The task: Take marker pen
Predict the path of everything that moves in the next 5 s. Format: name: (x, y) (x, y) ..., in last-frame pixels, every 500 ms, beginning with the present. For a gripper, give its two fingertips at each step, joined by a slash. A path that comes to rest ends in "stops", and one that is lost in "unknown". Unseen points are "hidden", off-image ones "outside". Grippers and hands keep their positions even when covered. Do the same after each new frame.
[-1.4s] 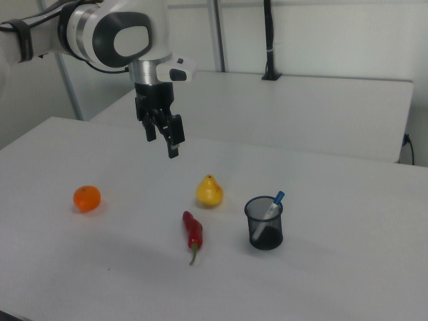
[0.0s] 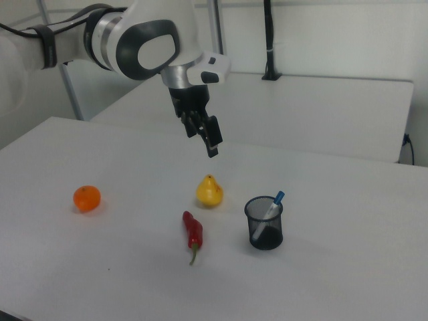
white marker pen with blue cap: (268, 216) (268, 216) (268, 216) (268, 216) (268, 218) (268, 219) (270, 217) (273, 198) (277, 167) (235, 170) (195, 184)
gripper: (214, 155)/(194, 137) (257, 167)/(237, 147) (290, 188)/(268, 167) (288, 204)/(269, 183) (287, 212)/(272, 194) (290, 207)/(281, 198) (288, 205)/(284, 201) (296, 182)/(292, 178) (296, 147)/(292, 143) (256, 152)/(252, 149) (199, 161)/(195, 159)

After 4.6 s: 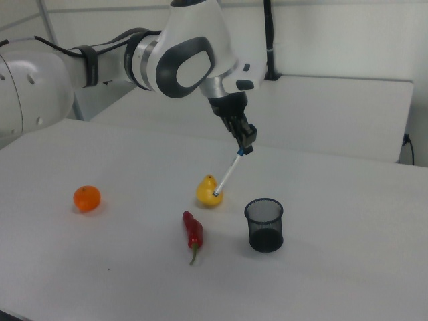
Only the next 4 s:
white marker pen with blue cap: (230, 170) (191, 186) (151, 203) (119, 218) (117, 226) (116, 235) stops
gripper: (250, 153)/(246, 149) (192, 162)/(188, 160) (153, 184)/(148, 183) (136, 205)/(132, 204) (129, 216)/(124, 215) (131, 218)/(121, 215) (146, 204)/(123, 197) (162, 175)/(139, 165) (173, 159)/(149, 147)

